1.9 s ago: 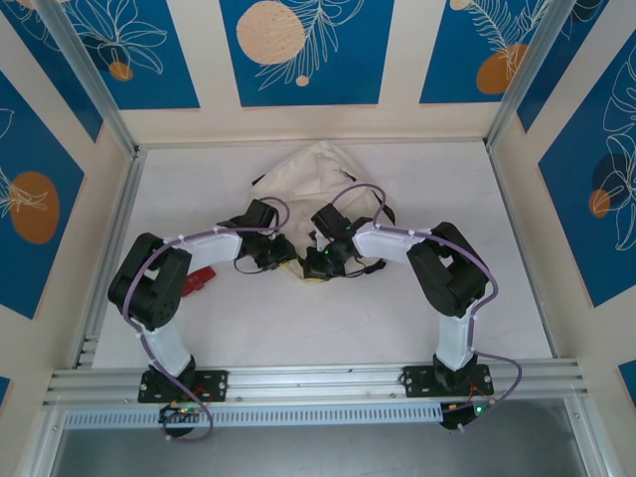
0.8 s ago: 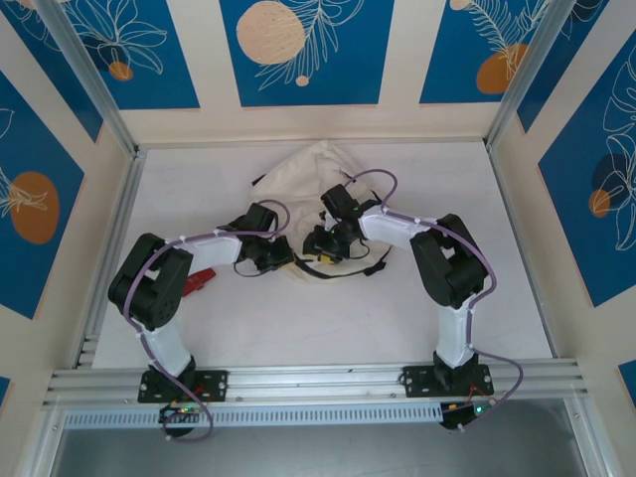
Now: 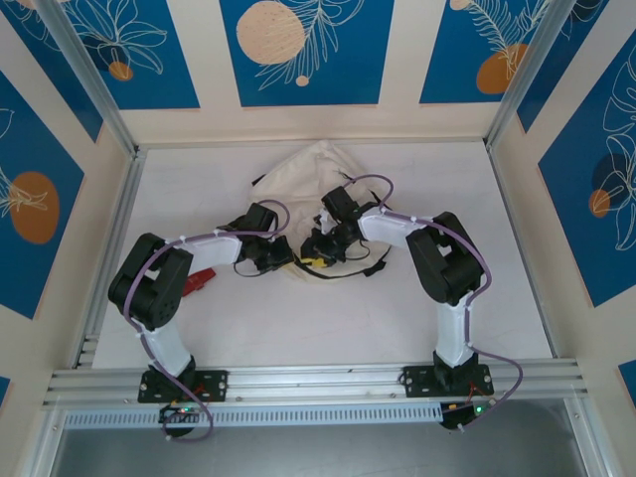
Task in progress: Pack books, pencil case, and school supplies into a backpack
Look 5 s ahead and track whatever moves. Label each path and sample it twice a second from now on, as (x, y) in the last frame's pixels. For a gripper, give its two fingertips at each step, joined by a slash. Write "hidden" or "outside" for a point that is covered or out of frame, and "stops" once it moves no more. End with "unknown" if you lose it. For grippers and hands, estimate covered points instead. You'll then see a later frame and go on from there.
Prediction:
robot's left gripper: (292, 259)/(293, 258) (292, 259)/(293, 258) (282, 247)/(293, 242) (286, 248)/(298, 242) (291, 242)/(291, 242) (298, 238)/(298, 237) (289, 242)/(300, 237) (297, 247)/(308, 240) (296, 255)/(305, 247) (305, 256)/(312, 249) (305, 255)/(306, 255)
robot's right gripper: (304, 257)/(311, 260) (305, 261)/(310, 263) (312, 256)/(313, 256) (308, 260)/(309, 260) (321, 265)/(321, 265) (344, 257)/(345, 257) (316, 259)/(317, 259) (303, 254)/(304, 254) (307, 258)/(307, 258) (314, 262)/(315, 262) (336, 264)/(336, 265)

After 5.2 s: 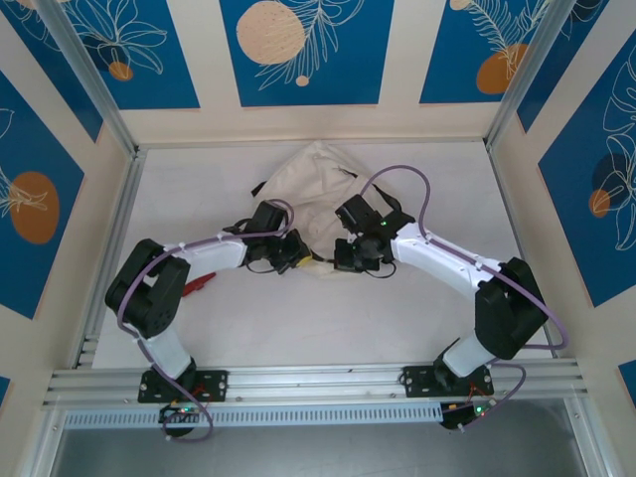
robot's left gripper: (309, 253)/(309, 253) (305, 251)/(306, 251) (300, 248)/(300, 248) (292, 247)/(292, 247) (286, 242)/(286, 242) (282, 241)/(282, 241) (284, 243)/(285, 243) (281, 249)/(286, 245) (296, 260)/(299, 257) (293, 266)/(293, 266) (285, 268)/(291, 263)
robot's right gripper: (346, 260)/(347, 260) (325, 253)/(326, 253) (305, 248)/(305, 248) (302, 240)/(302, 240) (289, 227)/(289, 227) (302, 242)/(302, 242) (320, 256)/(321, 256) (304, 251)/(304, 252) (304, 253)/(305, 253) (312, 254)/(312, 254) (309, 270)/(309, 270)

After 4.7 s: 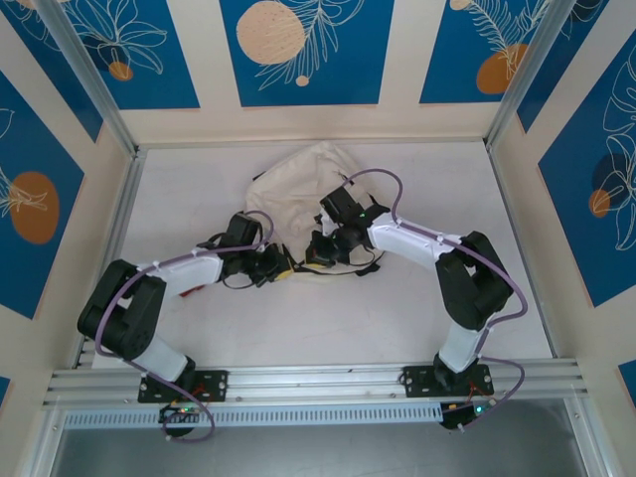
robot's left gripper: (291, 268)/(292, 267) (283, 264)/(294, 256) (293, 254)/(295, 252) (297, 249)/(297, 248) (294, 243)/(294, 243) (255, 231)/(263, 225) (258, 235)/(278, 231) (318, 239)/(338, 247) (330, 239)/(330, 239) (317, 197)/(317, 197) (320, 202)/(320, 202)
robot's right gripper: (310, 258)/(311, 258) (305, 272)/(306, 272) (309, 272)/(310, 272) (323, 261)/(324, 261) (309, 258)/(309, 258) (285, 237)/(303, 242) (366, 243)/(385, 255) (375, 241)/(391, 256) (378, 243)/(394, 258) (357, 245)/(366, 255) (356, 245)/(361, 251)

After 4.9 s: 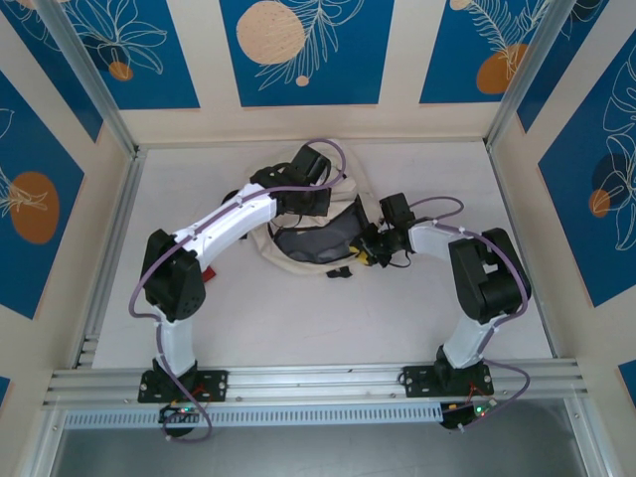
robot's left gripper: (320, 201)/(320, 201) (321, 203)/(321, 203) (328, 210)/(328, 210) (299, 217)/(320, 217) (260, 249)/(280, 242) (268, 262)/(276, 258) (254, 250)/(268, 243) (250, 254)/(263, 246) (250, 252)/(261, 245) (253, 235)/(263, 228) (264, 231)/(272, 225)
robot's right gripper: (356, 246)/(361, 252) (359, 240)/(360, 241) (360, 230)/(361, 230) (362, 233)/(375, 245) (303, 222)/(316, 226) (302, 248)/(311, 251) (280, 227)/(291, 230) (276, 235)/(284, 239) (276, 235)/(280, 236) stops

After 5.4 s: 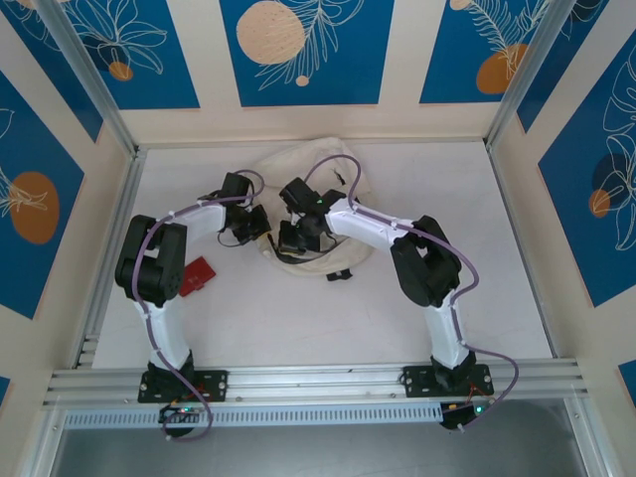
robot's left gripper: (267, 228)/(267, 228) (267, 229)/(267, 229) (272, 229)/(272, 229) (276, 226)/(276, 226) (278, 225)/(278, 225) (279, 224)/(279, 224) (279, 224)/(279, 224) (278, 230)/(278, 229) (282, 234)/(282, 234) (267, 235)/(278, 228) (282, 254)/(292, 246)
robot's right gripper: (287, 246)/(287, 246) (290, 249)/(299, 252) (286, 238)/(297, 242) (285, 241)/(300, 252) (289, 236)/(297, 244) (290, 236)/(295, 239) (293, 236)/(293, 237) (305, 244)/(306, 244) (312, 250)/(312, 250) (300, 242)/(301, 242) (298, 243)/(298, 243)

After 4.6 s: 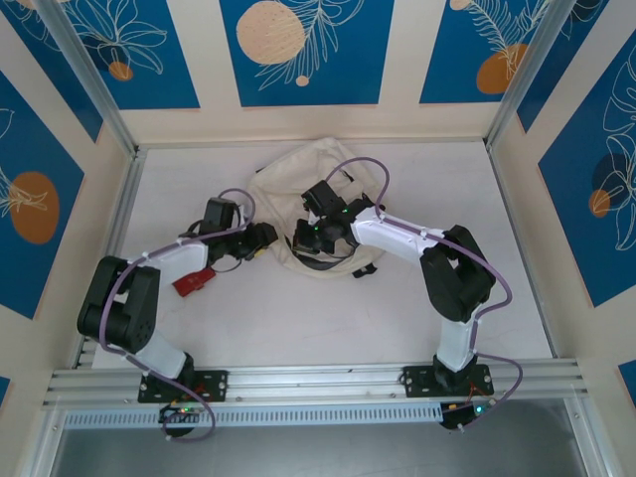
robot's left gripper: (268, 242)/(279, 235) (283, 255)/(293, 247) (290, 253)/(290, 253) (291, 256)/(293, 254) (296, 258)/(300, 253) (297, 258)/(297, 258) (293, 262)/(296, 260) (270, 247)/(281, 237) (272, 233)/(281, 225) (275, 230)/(275, 230) (272, 231)/(272, 231)
robot's right gripper: (298, 242)/(299, 242) (299, 243)/(299, 243) (303, 245)/(304, 245) (296, 236)/(297, 236) (295, 235)/(295, 235) (293, 232)/(294, 232) (288, 218)/(288, 218) (295, 228)/(296, 228) (292, 232)/(293, 232) (308, 239)/(308, 239) (336, 252)/(337, 252)

